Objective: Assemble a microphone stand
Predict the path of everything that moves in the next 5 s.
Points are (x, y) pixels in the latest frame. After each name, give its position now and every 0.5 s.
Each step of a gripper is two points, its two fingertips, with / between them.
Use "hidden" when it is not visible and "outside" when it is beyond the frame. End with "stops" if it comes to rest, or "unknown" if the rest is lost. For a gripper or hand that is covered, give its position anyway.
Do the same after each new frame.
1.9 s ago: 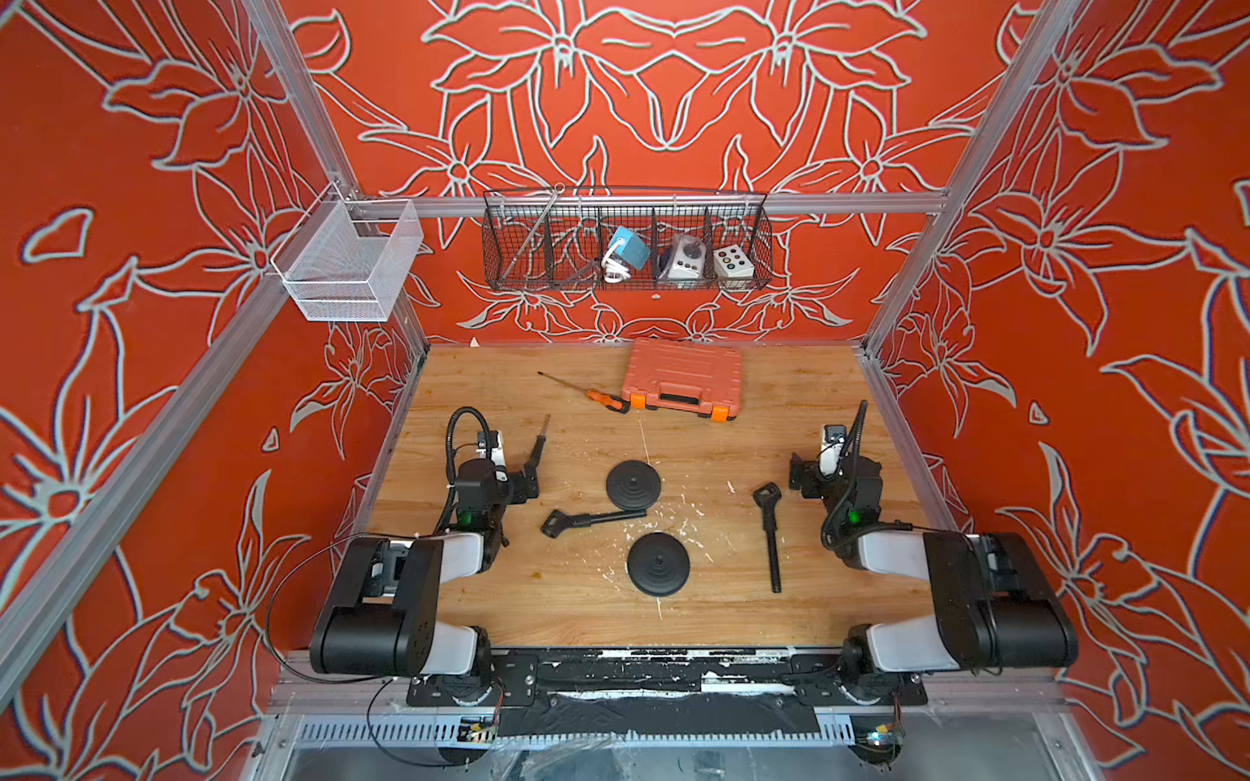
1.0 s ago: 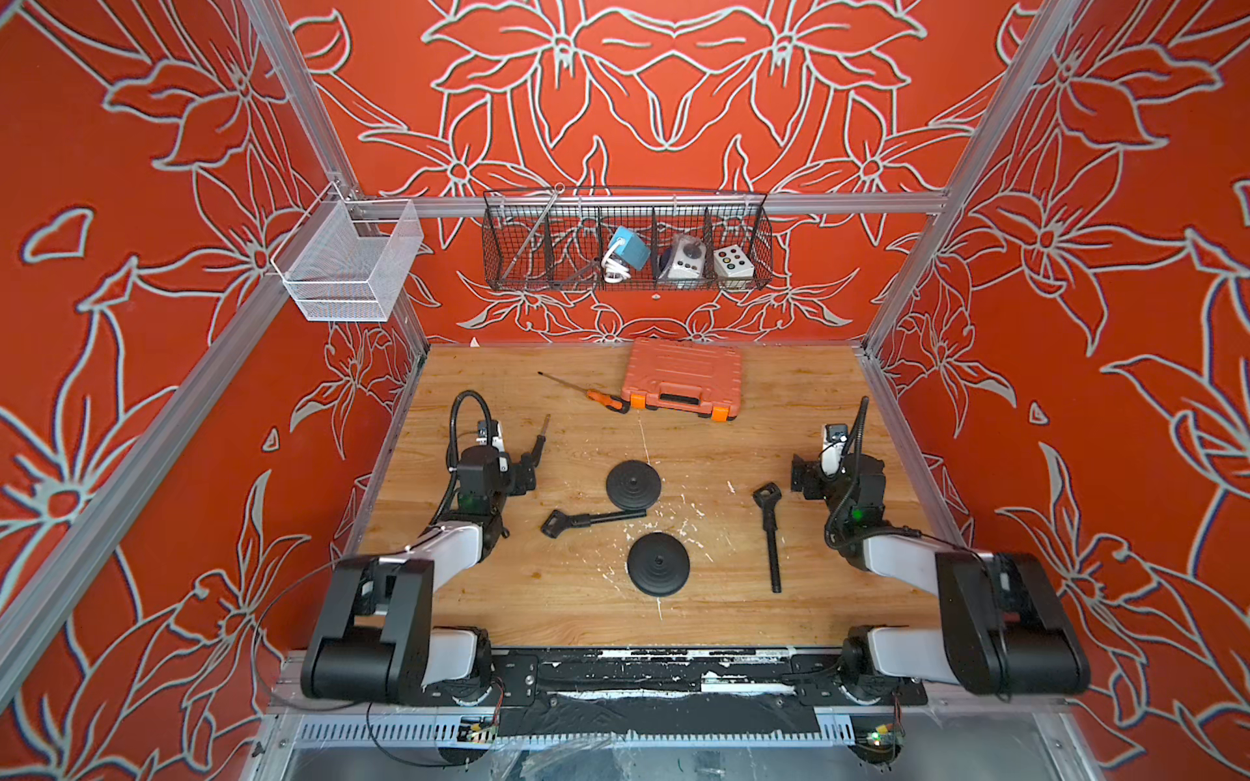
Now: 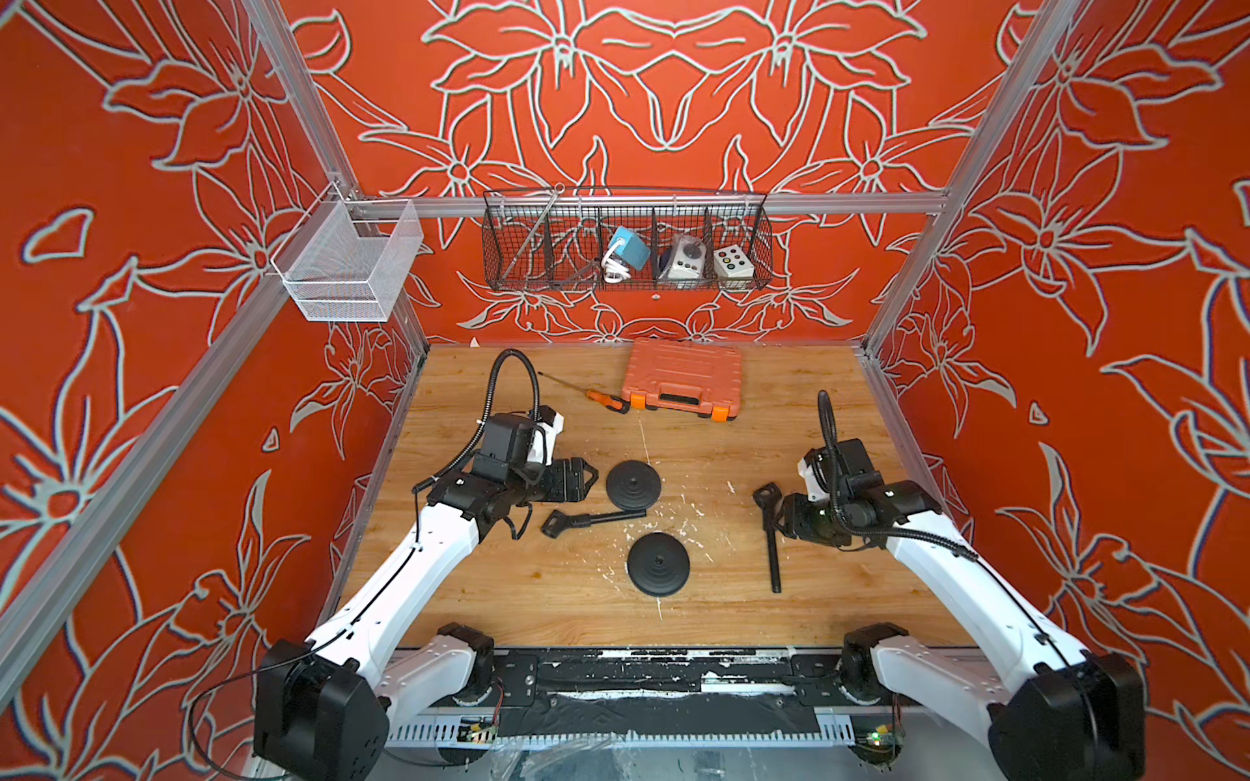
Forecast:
black pole with microphone clip: (769, 533) (769, 533) (768, 533) (757, 505) (725, 445) (700, 419) (692, 407) (689, 400) (687, 399) (692, 402) (696, 403)
robot's left gripper: (561, 474)/(595, 474) (574, 488)/(607, 488) (601, 489)/(627, 491) (602, 490)/(629, 489) (633, 445)/(652, 449) (671, 450)/(684, 460) (684, 452)/(694, 462) (690, 452)/(692, 454) (687, 449)/(690, 451) (694, 458)/(696, 461) (698, 456)/(700, 458)
robot's right gripper: (775, 523)/(800, 528) (768, 523)/(790, 528) (759, 519)/(776, 523) (755, 502)/(767, 505) (717, 430)/(724, 430) (694, 407)/(697, 404) (689, 396)/(690, 393) (684, 393)/(685, 390) (693, 405)/(695, 398) (701, 401)/(701, 393) (696, 395)/(695, 391)

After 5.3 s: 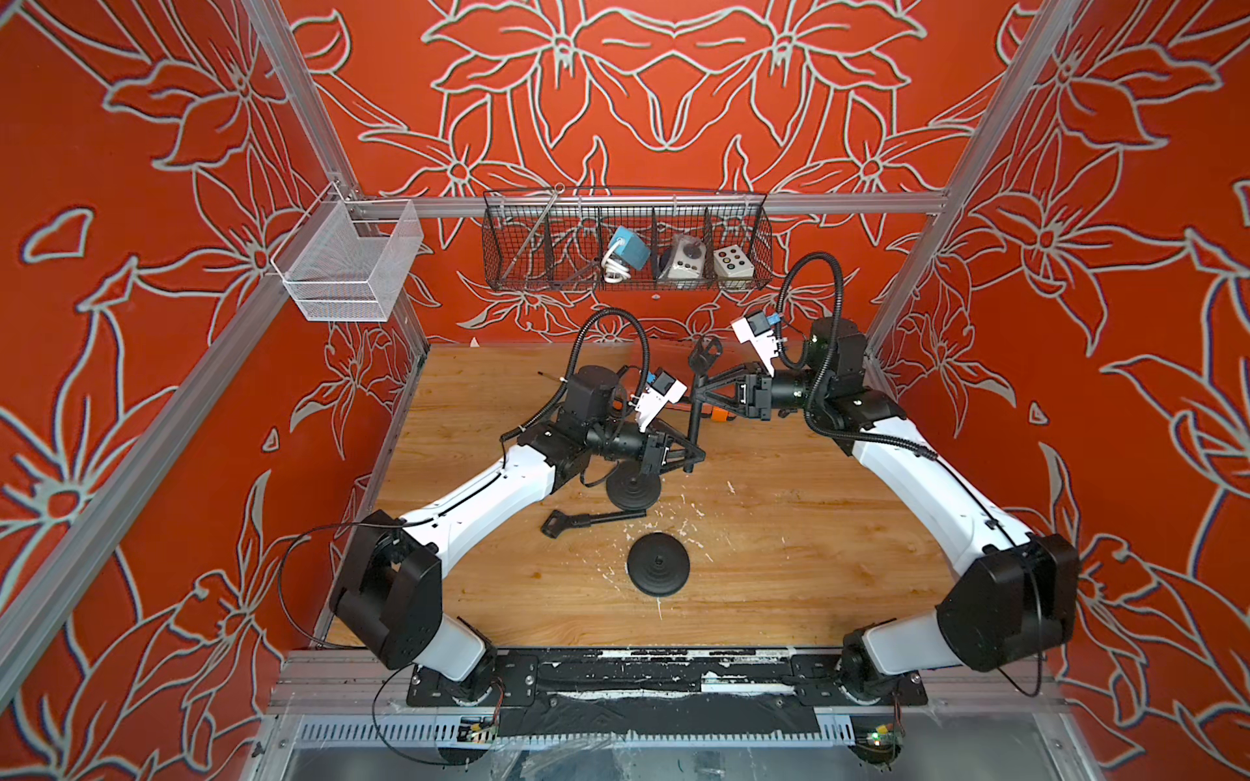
black pole with microphone clip: (697, 400) (709, 410) (701, 441) (707, 453) (710, 454) (711, 459) (704, 473) (698, 483) (695, 489) stops
round black stand base: (658, 564) (658, 564) (658, 564) (658, 564) (661, 562) (671, 549) (678, 539) stops
robot's left gripper: (697, 449)/(703, 456) (659, 461)/(679, 472) (619, 505)/(644, 507) (612, 566)/(642, 562) (628, 591)/(658, 584) (660, 570)/(687, 562) (645, 542)/(669, 544) (641, 515)/(663, 531) (648, 507)/(667, 529) stops
robot's right gripper: (696, 393)/(695, 389) (705, 410)/(710, 403) (696, 442)/(702, 433) (704, 453)/(711, 444) (705, 454)/(713, 445) (707, 458)/(714, 450) (703, 475)/(709, 466) (693, 493)/(698, 483) (689, 497)/(694, 486) stops

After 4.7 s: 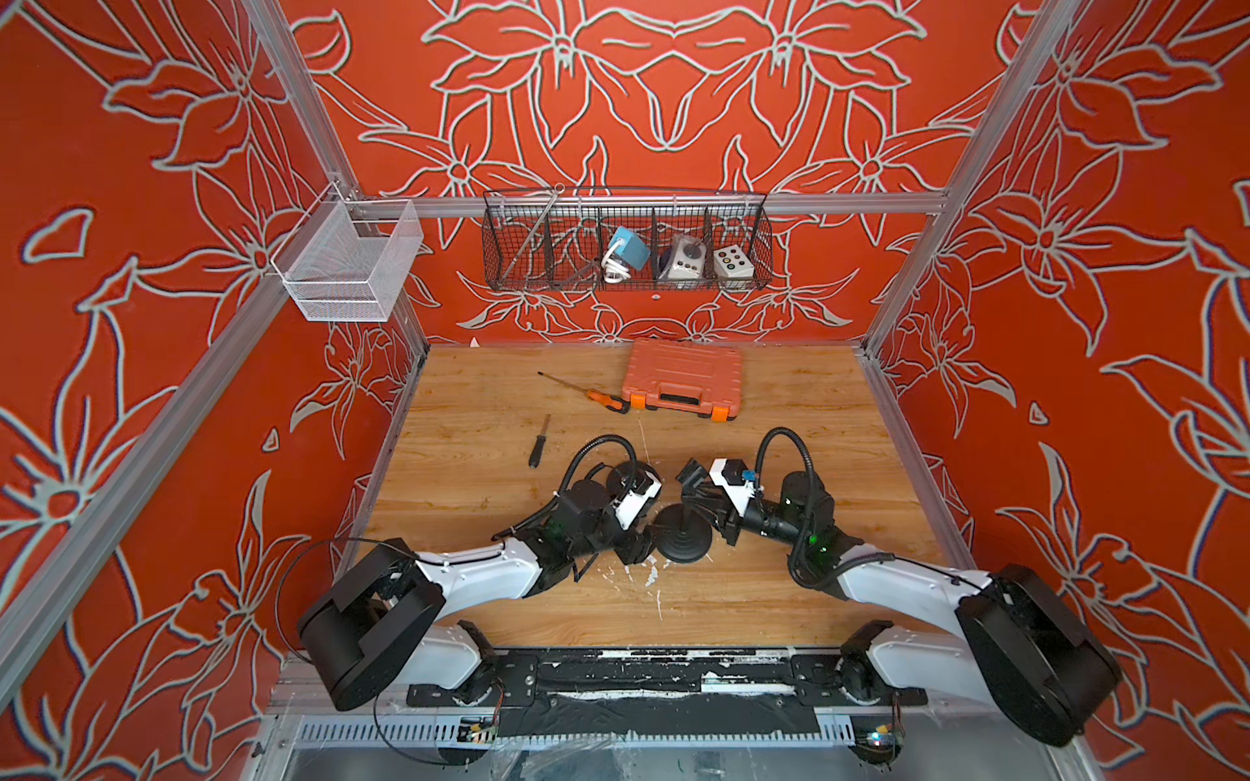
robot's left gripper: (652, 508)/(670, 531) (655, 505)/(673, 528) (659, 501)/(677, 524) (669, 502)/(684, 523) (682, 500)/(693, 516) (691, 501)/(695, 508) (675, 512)/(678, 517) (662, 504)/(673, 518) (662, 504)/(673, 519) (672, 508)/(678, 516) (678, 515)/(682, 521)

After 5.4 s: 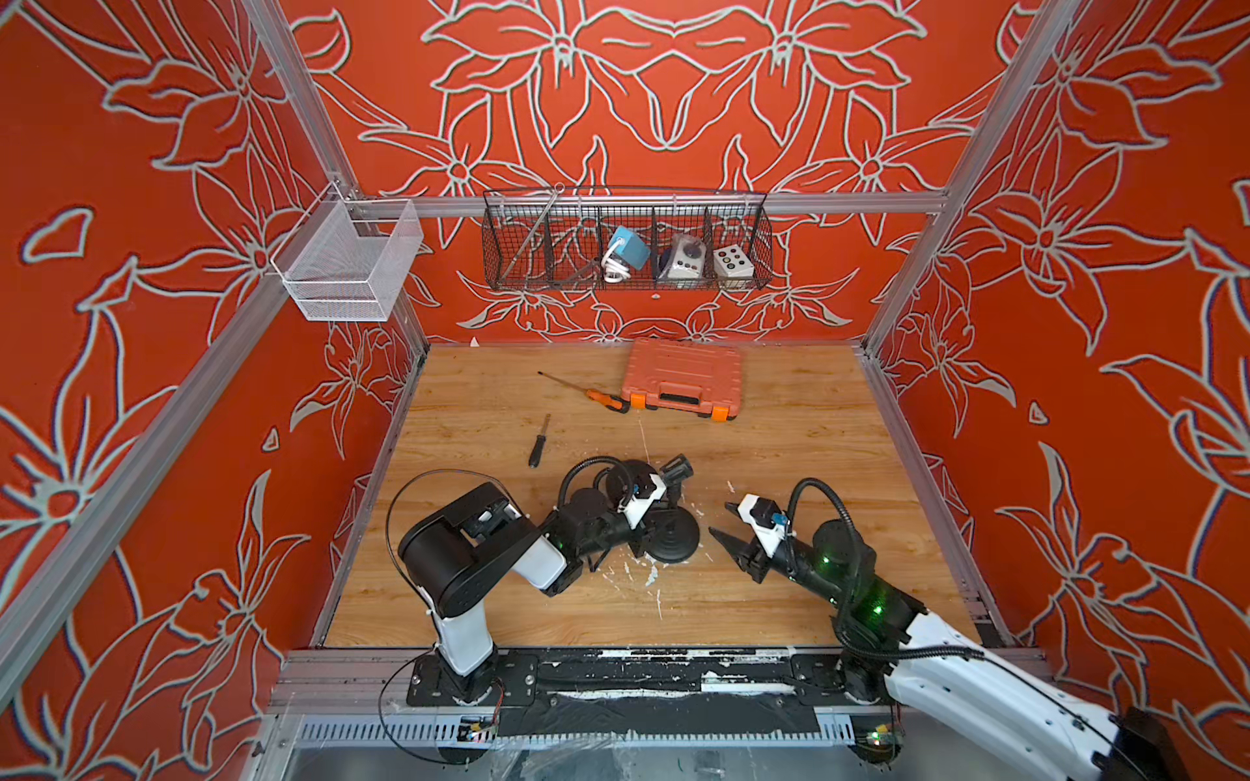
robot's right gripper: (710, 529)/(725, 506) (703, 528)/(714, 505) (688, 506)/(691, 478) (677, 503)/(676, 481) (674, 490)/(673, 479) (673, 496)/(675, 485) (669, 490)/(676, 481) (675, 485)/(684, 477) (684, 507)/(702, 477) (671, 489)/(678, 467) (669, 482)/(672, 475)

